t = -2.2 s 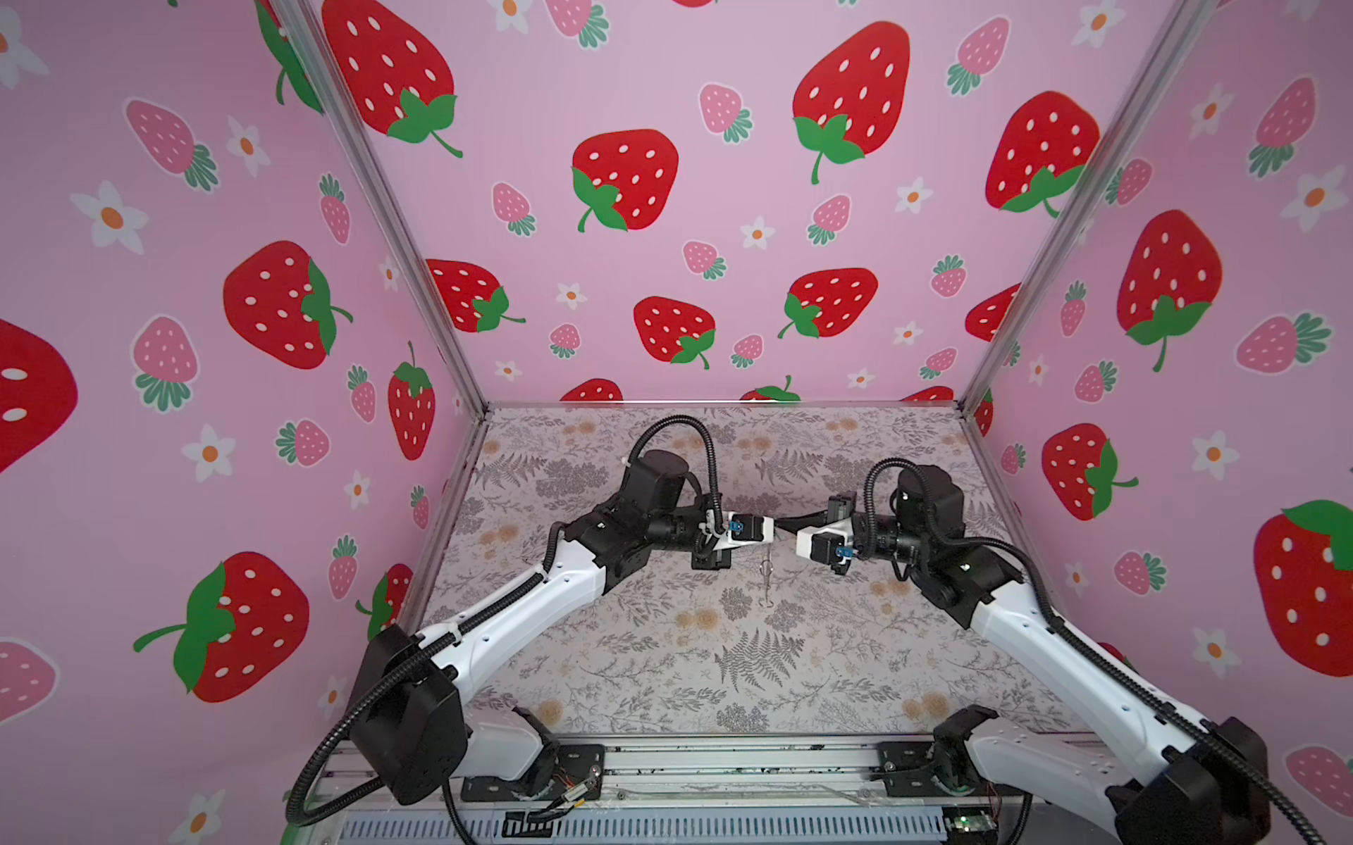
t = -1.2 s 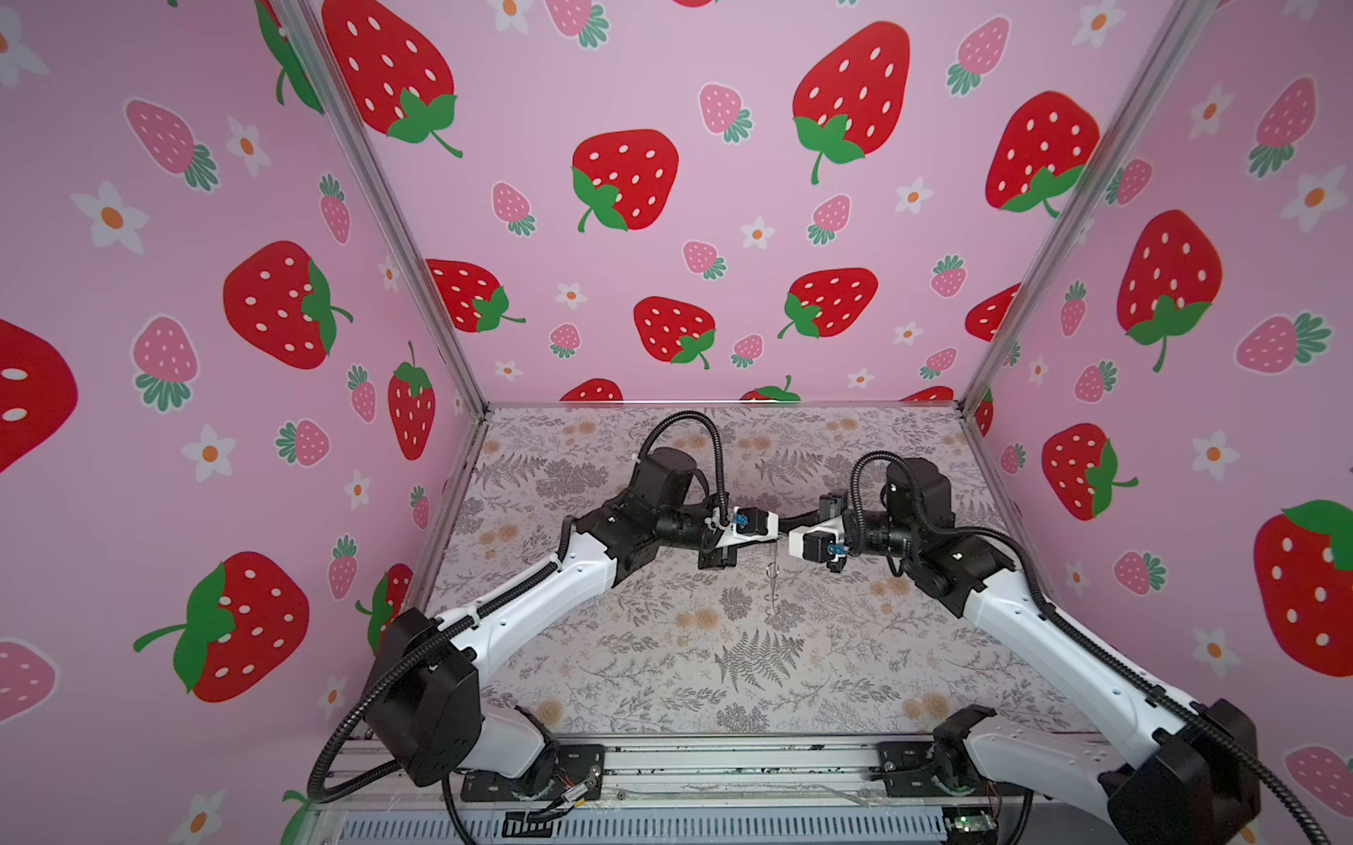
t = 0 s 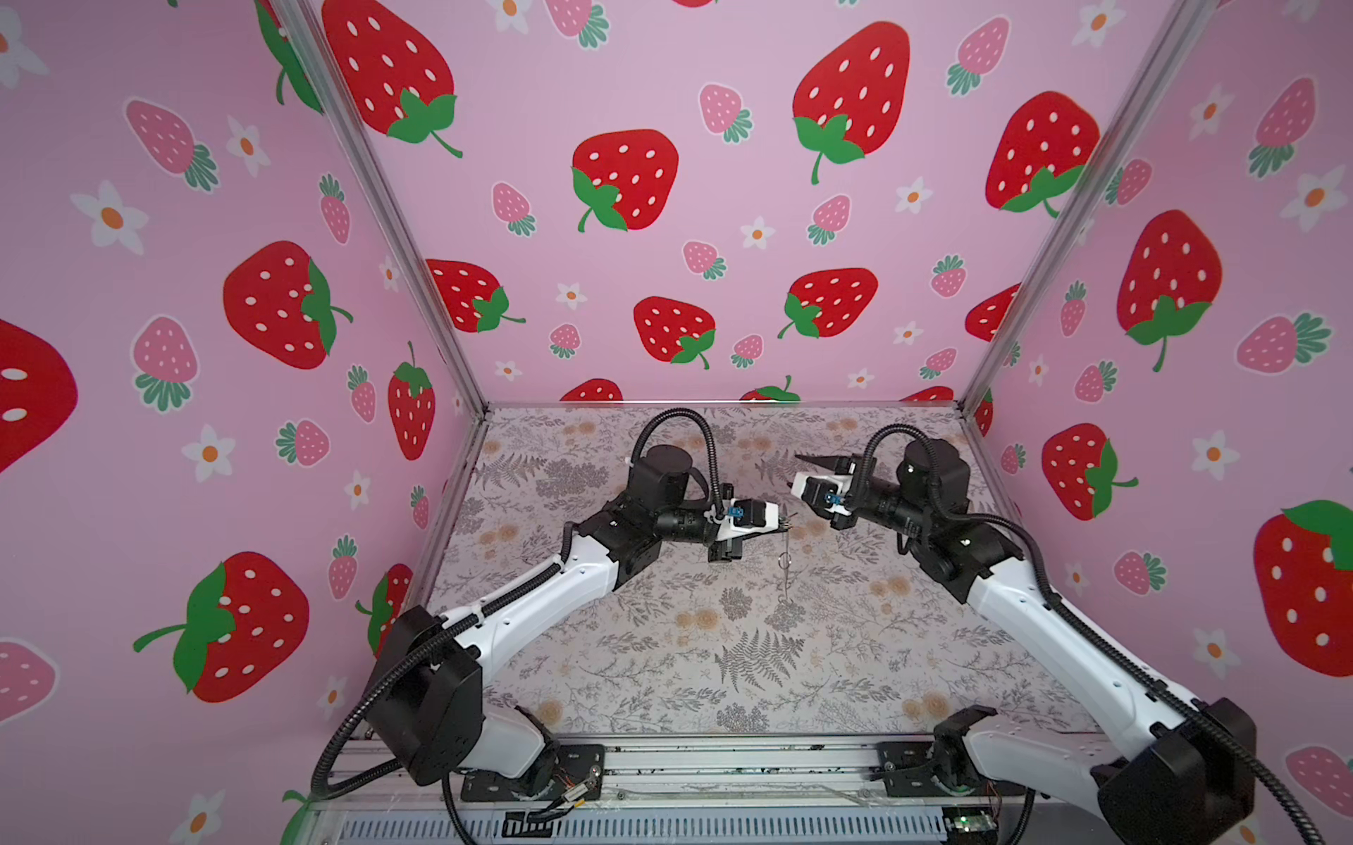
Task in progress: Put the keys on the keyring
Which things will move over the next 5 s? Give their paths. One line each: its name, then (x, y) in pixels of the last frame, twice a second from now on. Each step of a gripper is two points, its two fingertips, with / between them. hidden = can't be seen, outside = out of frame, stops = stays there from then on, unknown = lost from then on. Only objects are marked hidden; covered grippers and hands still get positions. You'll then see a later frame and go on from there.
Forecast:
robot's left gripper: (784, 527)/(784, 527) (777, 508)/(777, 508) (777, 507)/(777, 507) (777, 507)/(777, 507) (776, 509)/(776, 509) (776, 509)/(776, 509) (775, 497)/(776, 516) (763, 493)/(766, 516) (740, 486)/(744, 509) (751, 493)/(755, 516) (769, 514)/(769, 538)
robot's right gripper: (789, 481)/(798, 456) (812, 481)/(818, 464) (793, 500)/(794, 492) (784, 509)/(785, 501) (782, 510)/(783, 504) (781, 508)/(781, 508) (781, 507)/(781, 507) (781, 507)/(781, 507) (785, 517)/(785, 516) (794, 543)/(794, 543) (797, 550)/(797, 550)

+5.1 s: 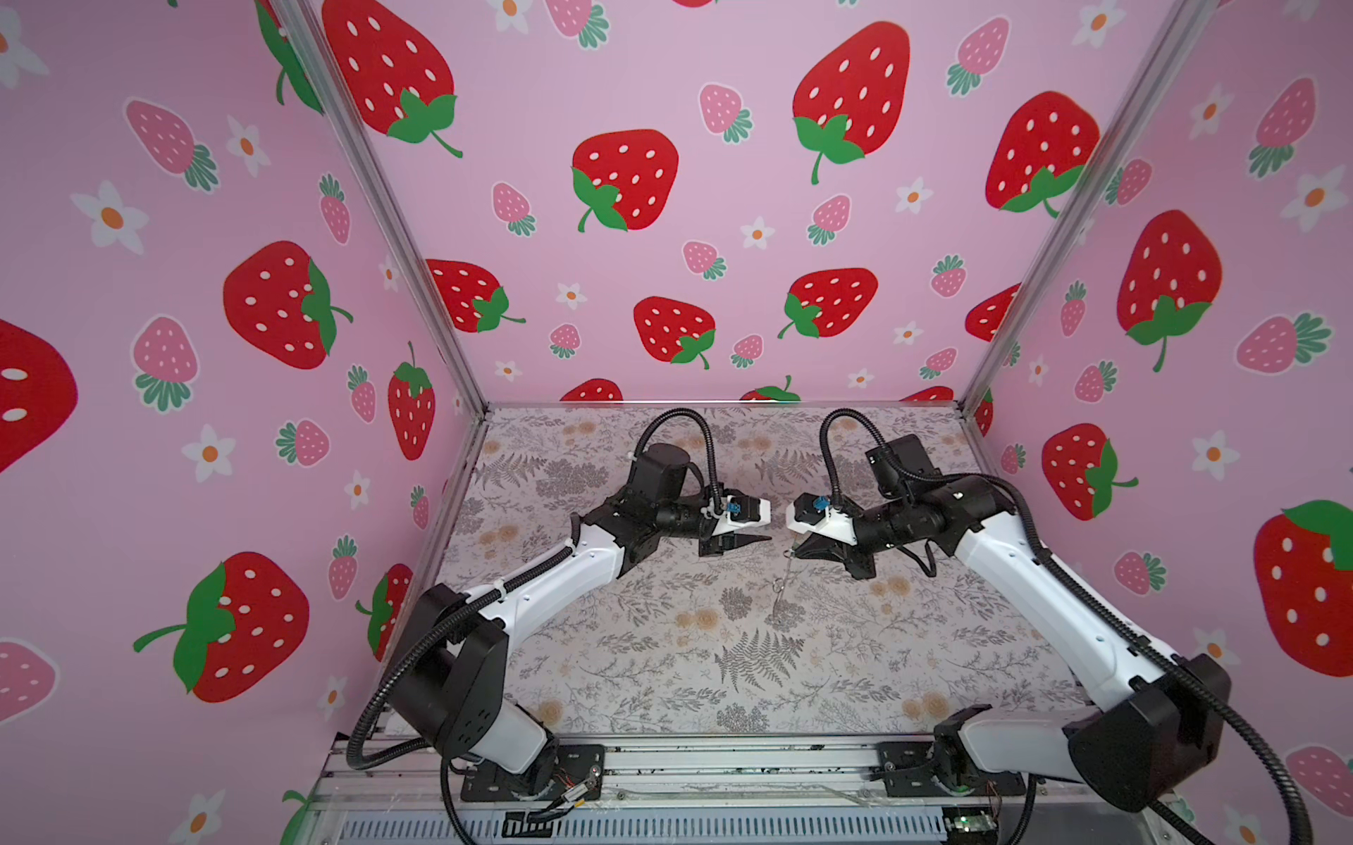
large flat metal keyring: (789, 558) (793, 570) (791, 598) (791, 594) (795, 592) (794, 591) (791, 602) (791, 599) (791, 596) stops
robot's left gripper: (769, 512)/(769, 537) (766, 498)/(771, 521) (771, 503)/(775, 524) (778, 513)/(782, 536) (778, 523)/(781, 546) (775, 524)/(777, 549) (776, 534)/(777, 558) (775, 534)/(776, 558) (776, 538)/(776, 562) (771, 550)/(770, 575) (773, 549)/(773, 575)
robot's right gripper: (796, 554)/(796, 554) (796, 568)/(796, 567) (801, 586)/(801, 586) (804, 587)/(804, 587) (807, 567)/(807, 566) (804, 581)/(804, 581) (802, 587)/(802, 586) (803, 583)/(803, 583) (800, 578)/(800, 578) (799, 567)/(799, 566) (795, 564)/(795, 564)

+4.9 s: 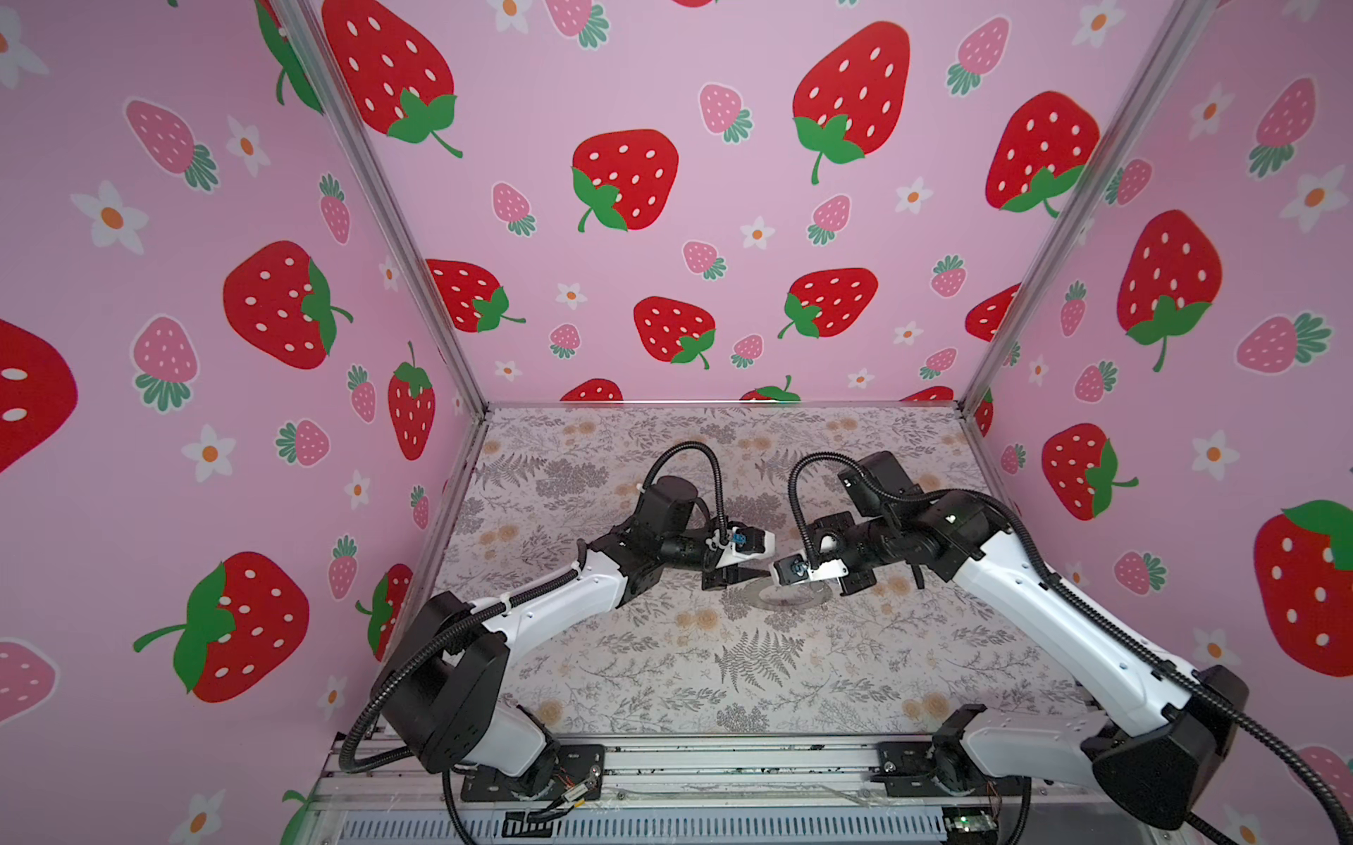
large flat metal keyring: (791, 583) (797, 597) (791, 588) (787, 579) (786, 575) (789, 575) (792, 563) (789, 568) (785, 554) (788, 566) (786, 576)
robot's left gripper: (772, 547)/(773, 573) (770, 558)/(770, 585) (774, 554)/(775, 581) (780, 549)/(781, 568) (777, 552)/(778, 559) (772, 553)/(772, 555) (769, 537)/(770, 540) (762, 521)/(765, 540) (751, 498)/(755, 523) (763, 488)/(766, 513) (775, 483)/(778, 508)
robot's right gripper: (795, 565)/(795, 565) (793, 560)/(793, 560) (790, 556)/(790, 556) (789, 556)/(789, 556) (789, 552)/(789, 552) (795, 545)/(795, 545) (796, 538)/(796, 537) (794, 540)/(794, 540) (800, 532)/(800, 532) (799, 544)/(799, 544) (798, 551)/(798, 550)

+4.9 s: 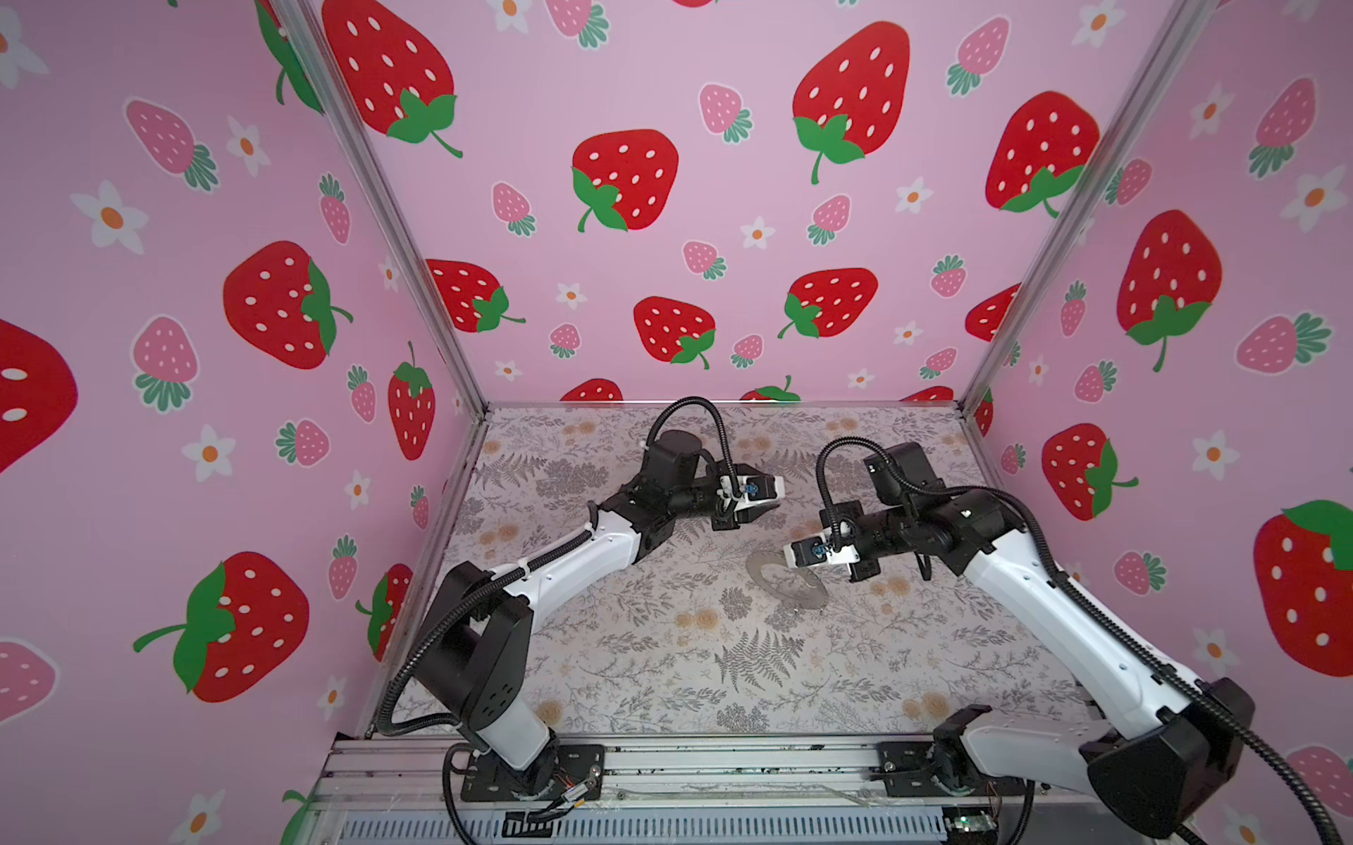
large flat metal keyring: (786, 577) (786, 575) (786, 572) (791, 579) (797, 577) (793, 567) (781, 555) stops
robot's left gripper: (774, 479)/(777, 504) (764, 518)/(765, 543) (773, 528)/(773, 556) (773, 539)/(772, 570) (780, 542)/(780, 571) (785, 538)/(787, 564) (784, 537)/(786, 545) (778, 526)/(778, 526) stops

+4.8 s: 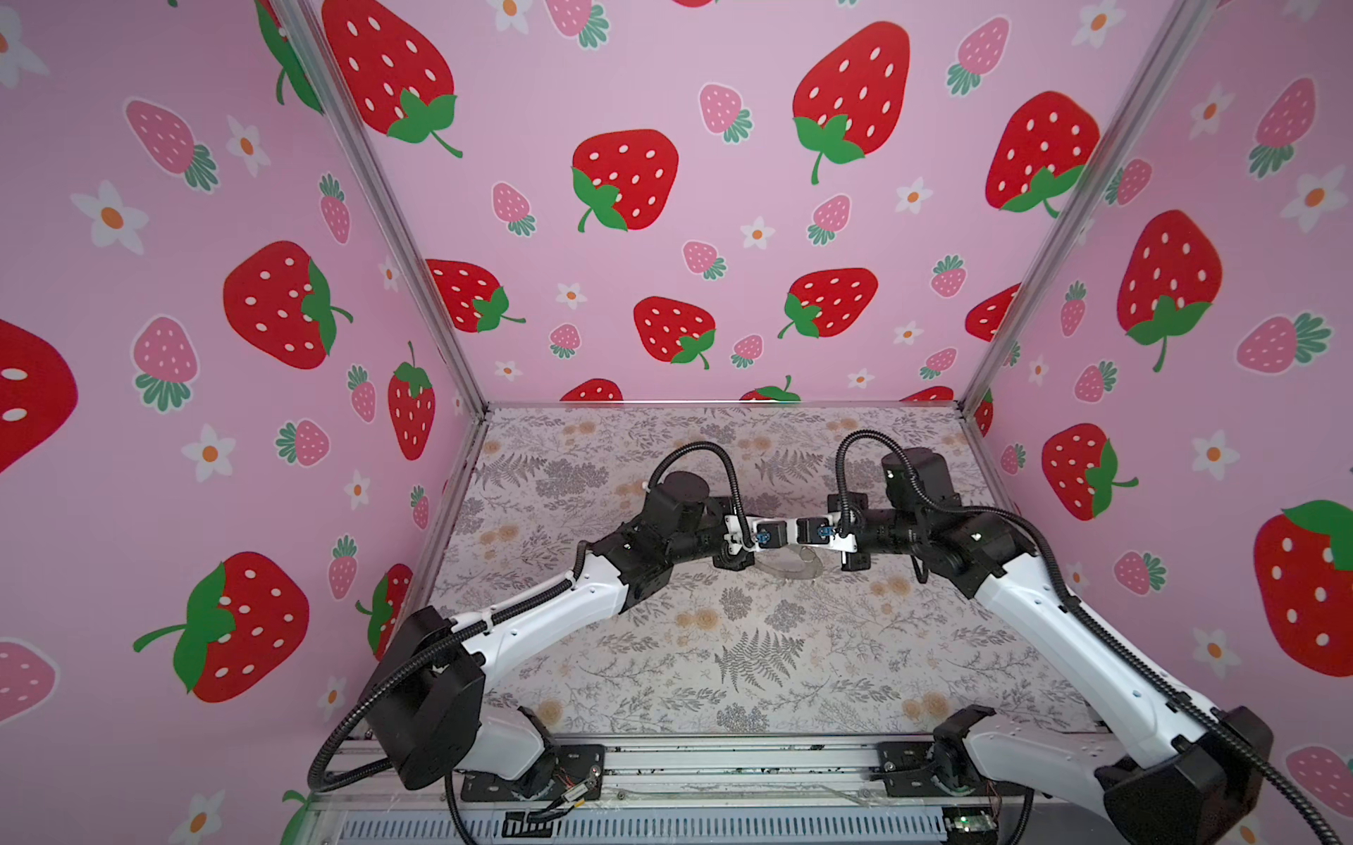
robot's left gripper: (777, 522)/(778, 522) (778, 523)/(778, 523) (777, 523)/(777, 524) (779, 523)/(779, 524) (782, 528)/(782, 529) (781, 530)/(781, 530) (783, 533)/(783, 534) (783, 526)/(784, 526) (781, 523)/(781, 524) (739, 523)/(739, 524) (742, 544)/(743, 545)

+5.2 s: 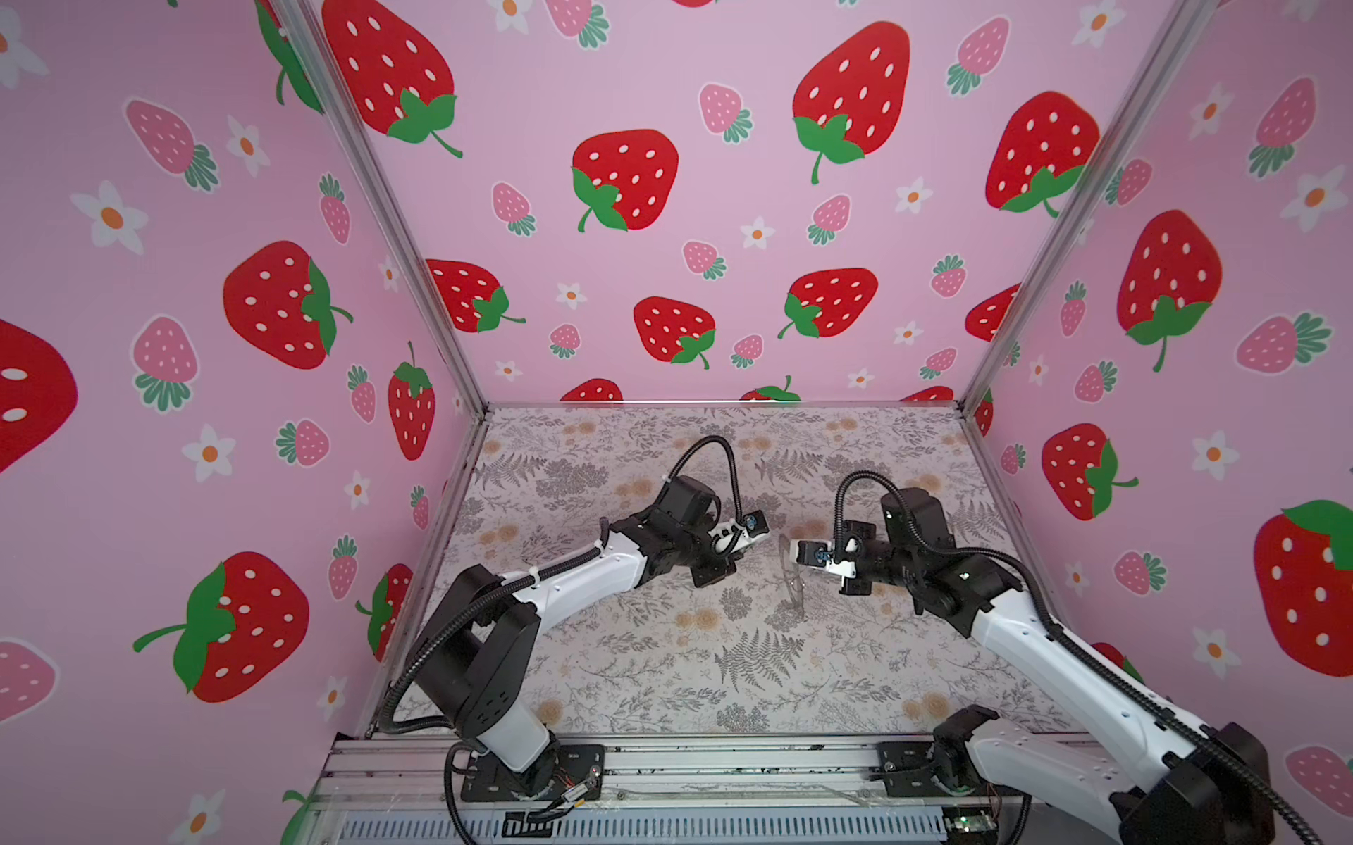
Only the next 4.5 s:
large flat metal keyring: (791, 568) (797, 571) (797, 572) (800, 575) (808, 579) stops
robot's left gripper: (740, 556)/(740, 556) (728, 579)/(728, 579) (713, 578)/(724, 594) (734, 561)/(746, 576) (735, 570)/(749, 582) (741, 573)/(757, 583) (738, 587)/(752, 595) (737, 584)/(751, 593) (734, 590)/(746, 600) (735, 594)/(746, 605)
robot's right gripper: (803, 549)/(803, 549) (807, 551)/(807, 551) (810, 554)/(810, 554) (818, 554)/(818, 554) (824, 556)/(824, 556) stops

